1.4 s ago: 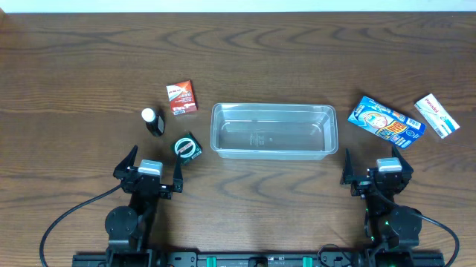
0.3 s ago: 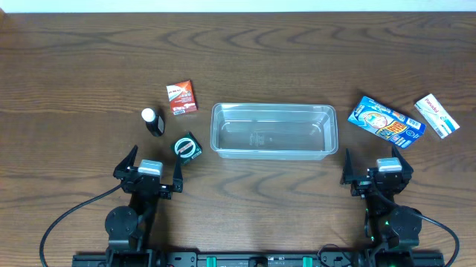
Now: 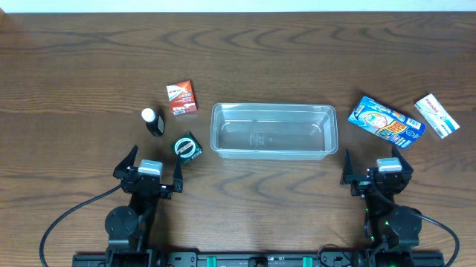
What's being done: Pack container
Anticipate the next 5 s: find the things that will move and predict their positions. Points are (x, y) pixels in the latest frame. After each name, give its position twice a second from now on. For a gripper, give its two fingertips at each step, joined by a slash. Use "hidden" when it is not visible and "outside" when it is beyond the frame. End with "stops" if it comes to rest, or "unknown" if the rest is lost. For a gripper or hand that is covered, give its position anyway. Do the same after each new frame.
robot's right gripper: (349, 150)/(391, 147) (350, 149)/(392, 147) (352, 149)/(393, 148) (357, 133)/(402, 129) (341, 121)/(380, 117) (332, 121)/(369, 118) (385, 105)/(413, 137) (394, 97)/(407, 132) (380, 97)/(392, 129) (378, 103)/(391, 125) (381, 112)/(393, 131)

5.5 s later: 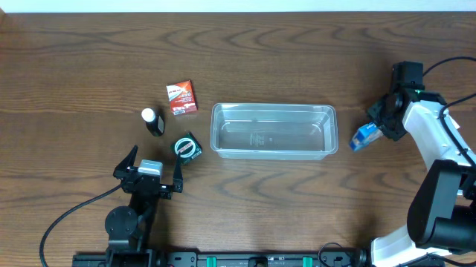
blue cooling patch box: (382, 126) (379, 124) (384, 111) (368, 106) (339, 112) (319, 119) (308, 123) (301, 126) (292, 127) stops
robot's right gripper: (379, 118)/(386, 126) (379, 122)/(380, 123) (385, 106)/(387, 107) (371, 104)/(373, 105) (336, 109)/(338, 111) (312, 118)/(313, 119) (303, 120)/(304, 122) (298, 127)/(299, 128) (290, 117)/(295, 126) (261, 98)/(279, 109) (246, 136)/(273, 125)

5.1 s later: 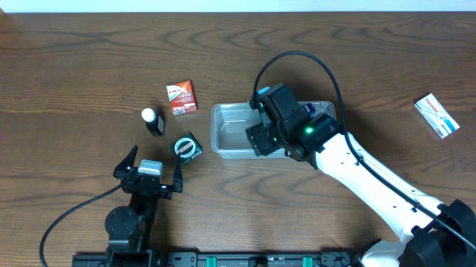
robot's right gripper: (249, 138)/(271, 128) (261, 138)/(262, 138) (252, 135)/(256, 132) (258, 124)/(264, 121) (269, 109)/(275, 107) (273, 98)/(278, 96) (273, 105)/(278, 103) (274, 106)/(278, 105) (275, 110)/(279, 109) (275, 120)/(278, 119) (278, 142)/(282, 141)

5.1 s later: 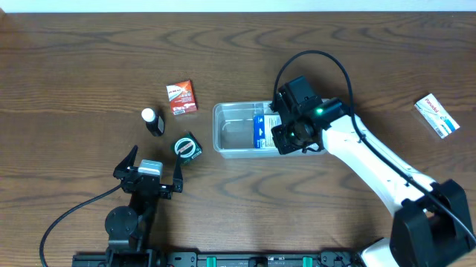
blue cooling patch box: (286, 131) (286, 132) (286, 133) (287, 133) (288, 133) (291, 133) (295, 133) stops
robot's right gripper: (279, 144)/(285, 142) (276, 136)/(284, 133) (251, 137)/(267, 129) (239, 133)/(249, 128) (237, 139)/(242, 137) (244, 140)/(250, 138) (241, 142)/(258, 136) (240, 142)/(263, 135) (243, 121)/(268, 115) (287, 89)/(325, 92) (395, 81)/(431, 99)

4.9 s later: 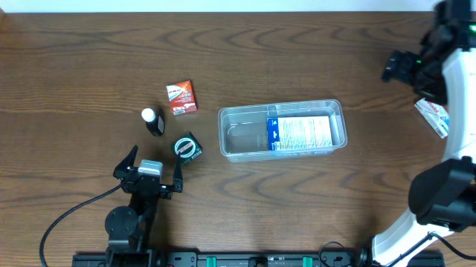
white Panadol box: (437, 116) (437, 116) (437, 116) (437, 116) (437, 113) (438, 113) (434, 113) (425, 114) (408, 91) (358, 62) (297, 120)
robot's right gripper: (386, 79)/(422, 96) (414, 102)/(453, 110) (440, 113)/outside (425, 119)/(457, 132) (429, 111)/(463, 119) (417, 110)/(449, 116) (417, 112)/(438, 117) (421, 116)/(433, 120) (401, 96)/(412, 98) (348, 65)/(361, 64) (292, 100)/(302, 90)

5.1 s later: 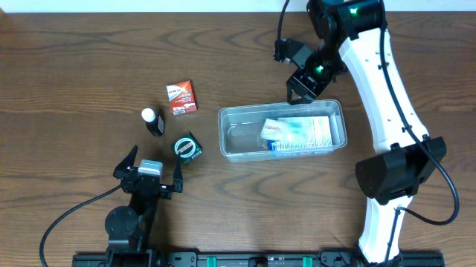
white Panadol box: (284, 131) (282, 136) (282, 136) (282, 136) (283, 136) (286, 136) (292, 136) (299, 136) (304, 136) stops
robot's right gripper: (291, 101)/(301, 90) (296, 109)/(304, 100) (239, 121)/(249, 113) (235, 138)/(245, 135) (246, 138)/(255, 137) (245, 138)/(259, 137) (242, 140)/(269, 137) (244, 139)/(276, 137) (248, 139)/(280, 136) (251, 143)/(283, 140) (244, 128)/(277, 123)

